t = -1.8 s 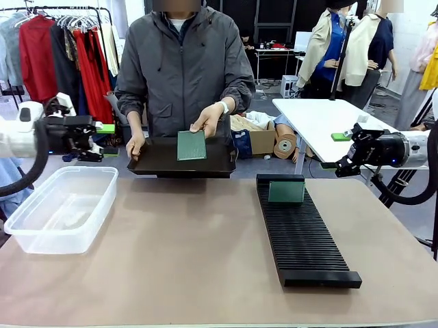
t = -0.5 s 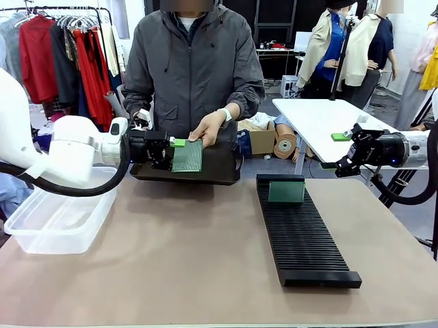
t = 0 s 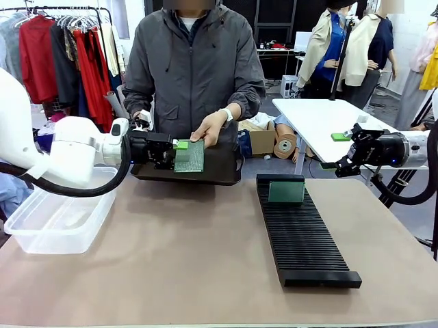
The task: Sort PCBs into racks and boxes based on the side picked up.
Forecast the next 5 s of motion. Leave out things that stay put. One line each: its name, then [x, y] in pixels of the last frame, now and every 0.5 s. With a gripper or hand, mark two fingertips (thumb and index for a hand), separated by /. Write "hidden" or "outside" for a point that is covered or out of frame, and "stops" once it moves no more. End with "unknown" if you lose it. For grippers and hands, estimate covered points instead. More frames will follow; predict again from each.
green circuit board: [189, 156] [190, 154] [191, 152] [191, 151] [191, 152] [189, 151] [187, 151] [156, 146] [111, 145] [87, 167] [76, 186]
hand on the right: [191, 139]/[201, 146] [192, 137]/[201, 144] [193, 135]/[202, 142] [193, 134]/[202, 141] [193, 135]/[202, 141] [211, 143]/[218, 149] [233, 154]/[238, 159] [240, 157]/[241, 162] [237, 156]/[234, 161] [237, 155]/[233, 161] [241, 156]/[237, 162]
robot's left gripper: [191, 147]/[192, 161] [196, 152]/[196, 157] [197, 152]/[197, 153] [197, 153]/[197, 154] [197, 154]/[197, 154] [197, 154]/[197, 154] [197, 154]/[197, 154] [163, 145]/[163, 146] [113, 146]/[113, 147] [87, 172]/[87, 172] [78, 190]/[77, 191]

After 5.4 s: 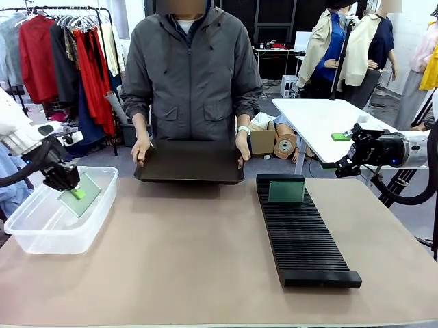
green circuit board: [79, 195] [81, 204] [84, 204] [85, 208] [84, 212] [83, 216] [81, 219] stops
hand on the left: [140, 159]/[135, 163] [145, 157]/[139, 160] [146, 157]/[140, 160] [146, 156]/[140, 160] [147, 157]/[141, 160] stops
hand on the right: [246, 159]/[242, 164] [253, 161]/[248, 167] [253, 162]/[248, 167] [251, 162]/[247, 167] [252, 162]/[248, 167] stops
robot's left gripper: [82, 200]/[82, 200] [84, 211]/[84, 211] [89, 211]/[89, 212] [94, 208]/[86, 212] [86, 198]/[68, 203] [79, 186]/[59, 189] [80, 192]/[59, 195] [83, 189]/[63, 195] [83, 161]/[72, 181] [80, 137]/[78, 163] [75, 135]/[75, 163]

